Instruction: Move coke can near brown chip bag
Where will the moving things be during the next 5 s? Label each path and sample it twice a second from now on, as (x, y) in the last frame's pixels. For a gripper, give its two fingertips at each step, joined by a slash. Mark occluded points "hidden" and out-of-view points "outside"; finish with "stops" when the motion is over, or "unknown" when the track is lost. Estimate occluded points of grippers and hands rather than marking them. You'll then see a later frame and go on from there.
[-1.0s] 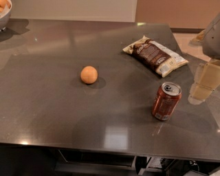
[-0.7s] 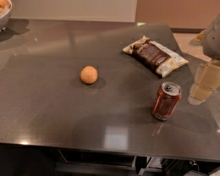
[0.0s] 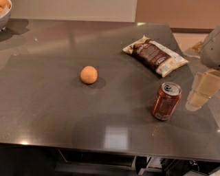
red coke can: (166, 101) (166, 101) (166, 101) (167, 98) (168, 95) (170, 90) (176, 81) (178, 78) (177, 75) (177, 74) (176, 74)
robot gripper: (191, 108)/(185, 53) (185, 115)/(177, 62) (178, 121)/(169, 69) (173, 113)/(167, 72) (169, 104)/(166, 75) (167, 96)/(167, 75) (172, 86)/(174, 68) (174, 82)/(177, 65) (174, 79)/(176, 63) (173, 77)/(176, 62) (173, 76)/(176, 61)

